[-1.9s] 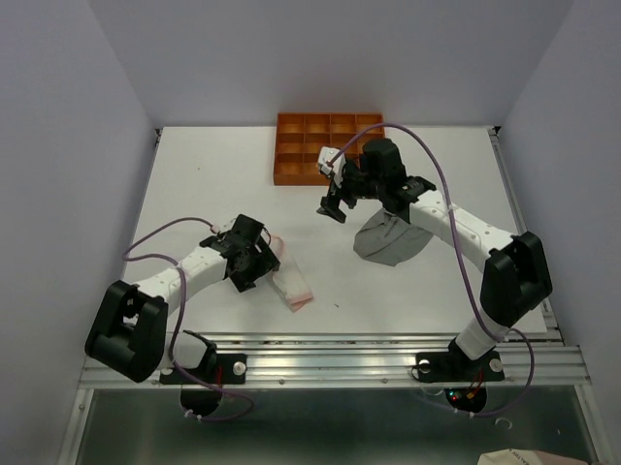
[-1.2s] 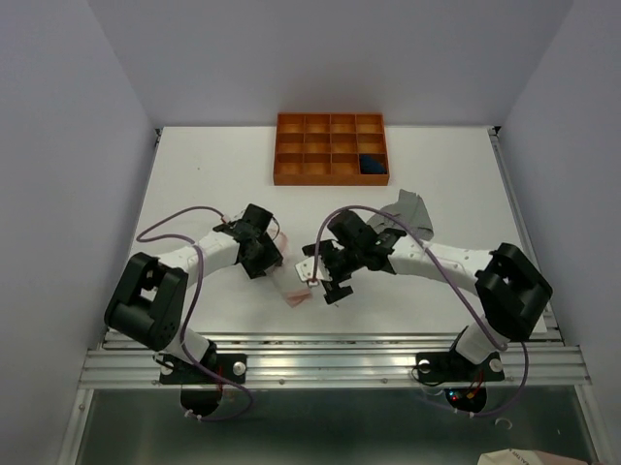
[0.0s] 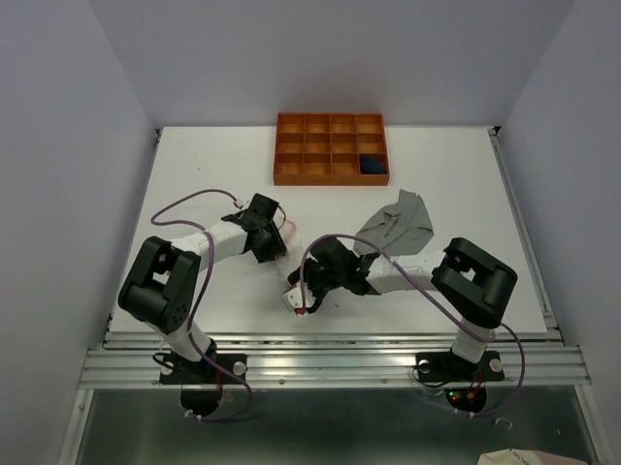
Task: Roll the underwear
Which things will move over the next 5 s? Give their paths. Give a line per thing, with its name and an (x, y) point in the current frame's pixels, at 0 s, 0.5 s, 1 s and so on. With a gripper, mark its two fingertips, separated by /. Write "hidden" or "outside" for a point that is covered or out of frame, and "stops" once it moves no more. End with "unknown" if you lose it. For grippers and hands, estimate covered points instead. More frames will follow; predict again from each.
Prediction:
white underwear with pink trim: (290, 261) (290, 261) (288, 266) (287, 268) (283, 266) (280, 264) (275, 260) (275, 255) (277, 253) stops
robot's left gripper: (274, 258)/(283, 254) (274, 257)/(283, 253) (267, 272)/(276, 268) (268, 278)/(278, 274) (268, 279)/(277, 275) (268, 276)/(276, 272) (254, 279)/(270, 271) (238, 287)/(255, 274) (242, 281)/(259, 266) (250, 283)/(266, 271) (257, 275)/(269, 268)
robot's right gripper: (298, 293)/(289, 278) (294, 289)/(294, 289) (294, 299)/(294, 299) (292, 300)/(292, 300) (287, 292)/(287, 292) (285, 287)/(285, 287) (274, 280)/(274, 280) (261, 281)/(261, 281) (277, 269)/(277, 269) stops

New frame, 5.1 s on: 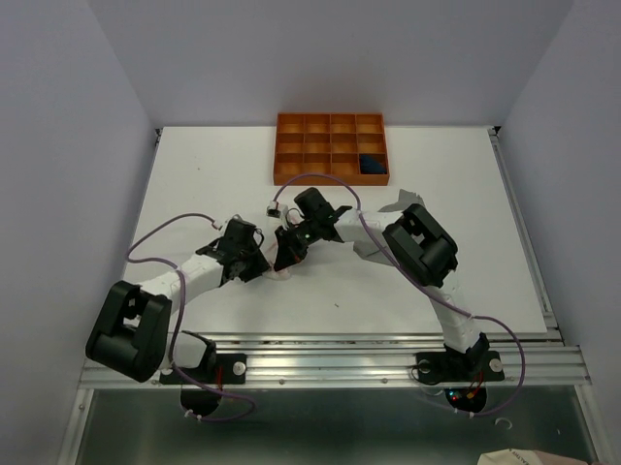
robot's right gripper: (277, 270)/(277, 270) (281, 264)/(284, 257) (288, 205)/(305, 184) (279, 287)/(289, 254) (287, 311)/(290, 279) (284, 310)/(286, 278) (287, 308)/(288, 277) (281, 304)/(282, 271) (281, 307)/(280, 276) (287, 296)/(288, 269) (285, 295)/(287, 266)

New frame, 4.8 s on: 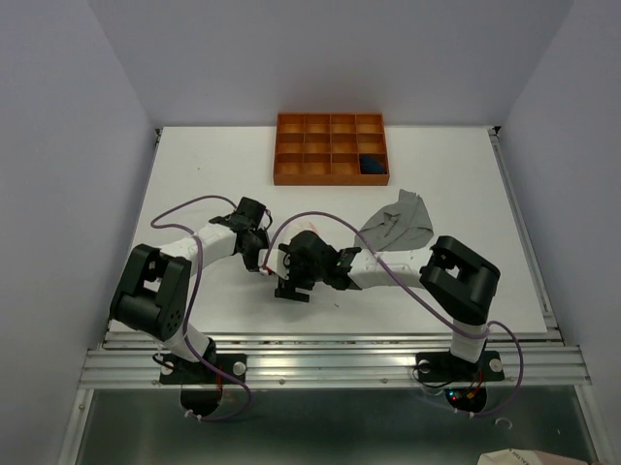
white underwear with pink trim: (290, 254) (290, 254) (290, 254) (290, 254) (293, 255) (299, 262) (305, 269) (307, 270) (306, 271) (298, 273) (289, 276)
robot's left gripper: (274, 271)/(274, 271) (274, 271)/(274, 271) (274, 271)/(274, 271) (274, 271)/(274, 271) (272, 271)/(274, 270) (265, 270)/(275, 264) (270, 283)/(283, 274) (282, 283)/(289, 278) (286, 283)/(287, 283) (268, 283)/(269, 283) (261, 290)/(262, 289)
robot's right gripper: (286, 294)/(287, 267) (282, 300)/(282, 270) (285, 304)/(286, 276) (287, 281)/(288, 272) (286, 276)/(286, 276) (286, 285)/(286, 285) (292, 289)/(292, 289) (291, 289)/(291, 289) (291, 295)/(294, 292) (284, 309)/(292, 292) (264, 305)/(274, 285)

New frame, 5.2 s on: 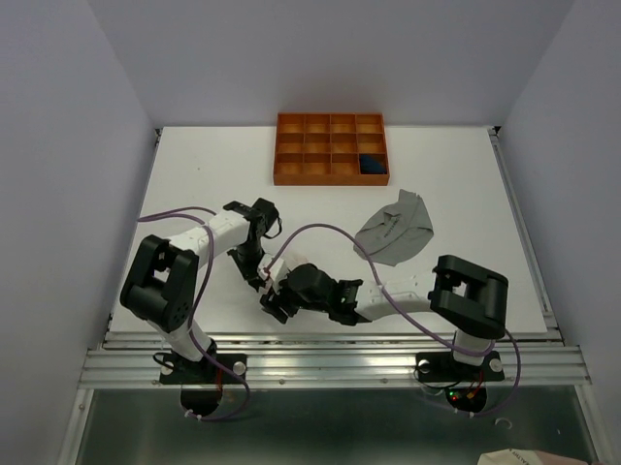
robot's left gripper: (260, 290)/(261, 289) (259, 291)/(260, 291) (259, 289)/(261, 289) (249, 281)/(264, 272) (248, 295)/(265, 280) (253, 289)/(267, 275) (256, 284)/(267, 273) (265, 273)/(265, 273) (260, 277)/(260, 277) (255, 287)/(255, 287) (258, 290)/(258, 290)
robot's right gripper: (262, 306)/(272, 287) (265, 302)/(272, 292) (270, 294)/(270, 294) (274, 292)/(274, 292) (276, 287)/(276, 287) (277, 282)/(277, 282) (278, 282)/(278, 282) (276, 280)/(281, 279) (280, 290)/(290, 279) (266, 303)/(273, 285) (260, 307)/(267, 289)

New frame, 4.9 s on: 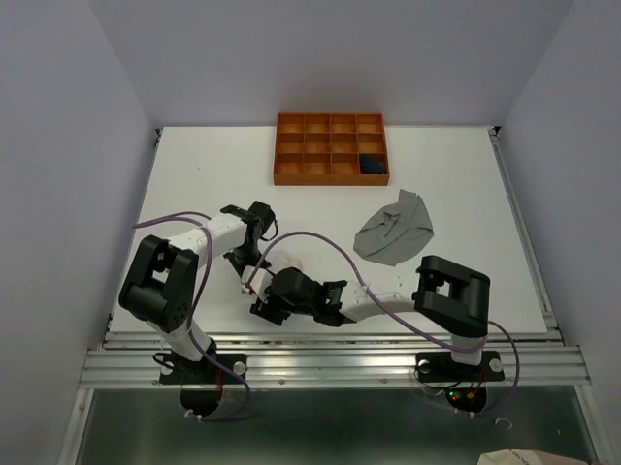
robot's left gripper: (257, 290)/(257, 290) (258, 291)/(258, 291) (258, 293)/(258, 292) (250, 288)/(259, 282) (271, 274)/(273, 273) (270, 283)/(270, 283) (269, 282)/(269, 282) (269, 282)/(269, 282) (270, 281)/(270, 281) (260, 270)/(270, 264) (249, 289)/(267, 277)
robot's right gripper: (259, 308)/(266, 290) (264, 305)/(269, 291) (268, 297)/(268, 297) (265, 307)/(265, 307) (265, 311)/(265, 311) (266, 314)/(266, 313) (273, 310)/(274, 309) (287, 300)/(287, 300) (288, 296)/(288, 296) stops

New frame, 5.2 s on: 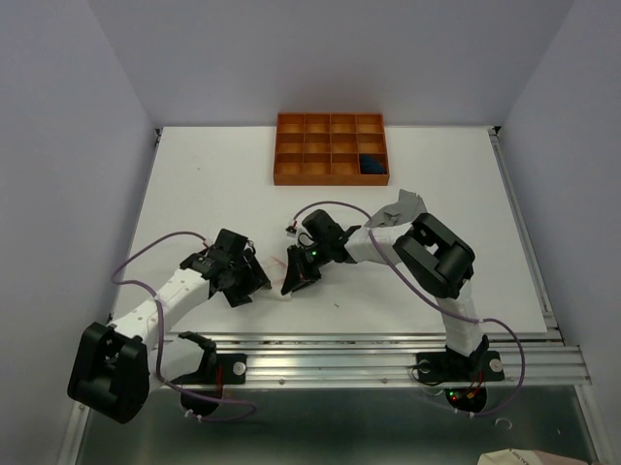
white underwear with pink trim: (273, 278) (274, 277) (276, 275) (280, 269) (282, 266) (282, 266) (282, 266) (281, 265) (279, 263) stops
robot's left gripper: (252, 299)/(270, 286) (259, 299)/(273, 287) (268, 287)/(268, 287) (272, 278)/(272, 278) (275, 276)/(275, 276) (275, 276)/(275, 276) (275, 276)/(275, 276) (274, 275)/(274, 275) (273, 274)/(273, 274) (267, 274)/(267, 274) (266, 274)/(266, 274)
robot's right gripper: (286, 292)/(286, 292) (285, 293)/(285, 293) (280, 292)/(286, 290) (300, 253)/(308, 249) (301, 263)/(306, 255) (297, 272)/(301, 264) (295, 268)/(295, 268) (292, 264)/(292, 264) (283, 261)/(283, 261) (281, 263)/(285, 259) (277, 261)/(283, 251)

